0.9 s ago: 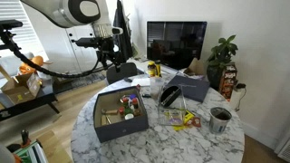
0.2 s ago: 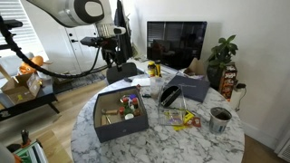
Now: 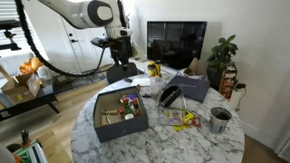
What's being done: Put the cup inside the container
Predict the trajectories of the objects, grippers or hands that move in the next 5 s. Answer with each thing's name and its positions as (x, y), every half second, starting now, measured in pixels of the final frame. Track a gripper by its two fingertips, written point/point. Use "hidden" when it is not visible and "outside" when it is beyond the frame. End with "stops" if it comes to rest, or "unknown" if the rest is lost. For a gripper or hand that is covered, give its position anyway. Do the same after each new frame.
translucent plastic cup: (157, 88) (157, 88) (157, 88) (157, 88) (157, 88) (156, 89) (152, 79) (165, 55) (187, 76) (183, 82) (176, 85)
gripper: (126, 71)/(119, 67) (142, 78)/(138, 72) (143, 78)/(141, 72) (151, 89)/(153, 81) (152, 89)/(156, 82) (153, 90)/(155, 87) (150, 81)/(150, 81) (161, 55)/(161, 55) (187, 73)/(187, 72) (172, 83)/(172, 83) (166, 83)/(166, 82)

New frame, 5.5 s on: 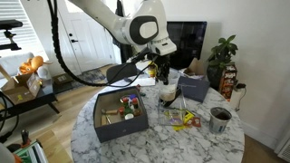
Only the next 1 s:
translucent plastic cup: (169, 88) (169, 96) (170, 105)
gripper: (167, 85)/(167, 85) (173, 92)/(173, 92) (172, 95)/(173, 93)

